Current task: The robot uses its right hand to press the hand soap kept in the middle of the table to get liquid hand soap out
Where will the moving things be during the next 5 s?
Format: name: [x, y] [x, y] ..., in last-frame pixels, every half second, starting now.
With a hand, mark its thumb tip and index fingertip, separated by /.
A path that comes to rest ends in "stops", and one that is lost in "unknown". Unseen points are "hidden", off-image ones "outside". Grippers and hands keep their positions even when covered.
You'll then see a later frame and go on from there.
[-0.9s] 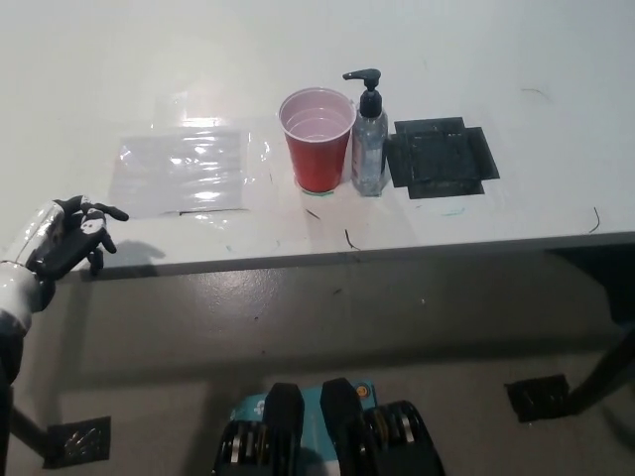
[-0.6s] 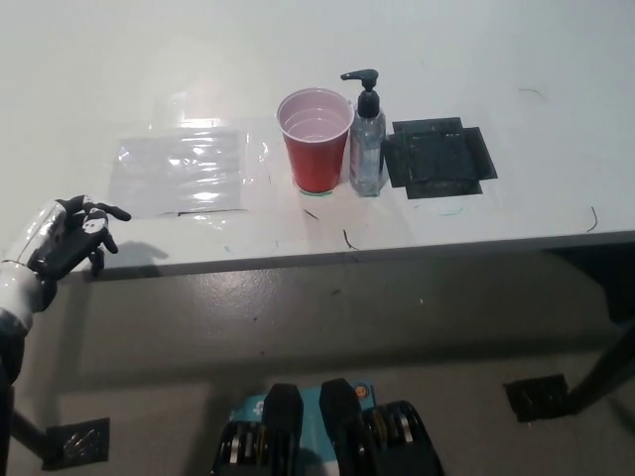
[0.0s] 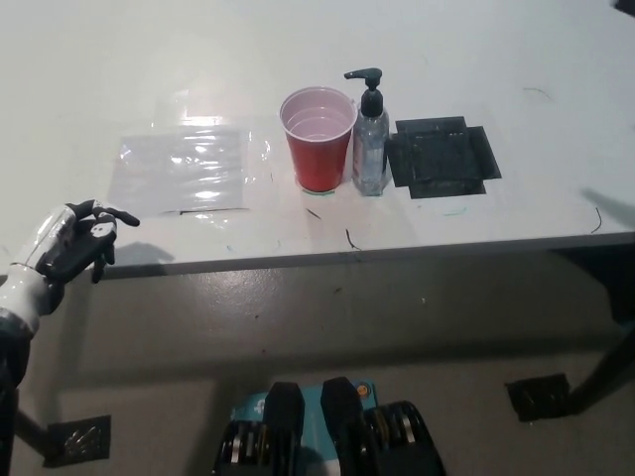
left robot hand: [109, 218]/[137, 223] [114, 219]/[141, 225] [125, 213]/[152, 222] [129, 205]/[159, 218] [122, 197]/[159, 218] [121, 188]/[162, 213] [135, 167]/[164, 208] [132, 137]/[162, 193] [128, 126]/[158, 182] [132, 122]/[157, 177] [127, 106]/[159, 167]
right robot hand: outside outside [331, 45]/[332, 0] [319, 117]/[306, 14] [328, 147]/[307, 34] [341, 160]/[306, 54] [345, 166]/[302, 65] [345, 164]/[303, 64] [347, 162]/[308, 62] [343, 163]/[304, 63] [340, 164]/[300, 64]

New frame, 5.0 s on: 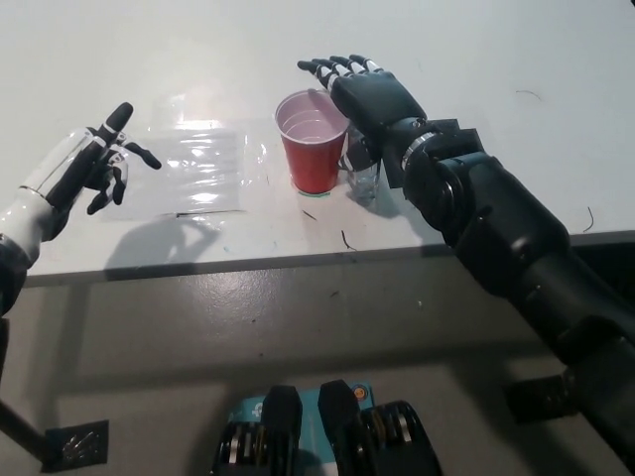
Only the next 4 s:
left robot hand: [127, 106]/[159, 167] [127, 105]/[159, 166] [128, 124]/[157, 183] [128, 156]/[156, 214] [128, 169]/[154, 226] [120, 183]/[146, 238] [116, 185]/[138, 236] [119, 188]/[137, 235] [125, 192]/[139, 234]
right robot hand: [340, 164]/[300, 64] [338, 167]/[297, 66] [342, 163]/[303, 61] [345, 136]/[313, 39] [359, 63]/[352, 0] [505, 24]/[536, 0] [574, 175]/[618, 120] [583, 280]/[633, 251] [600, 306]/[633, 294]

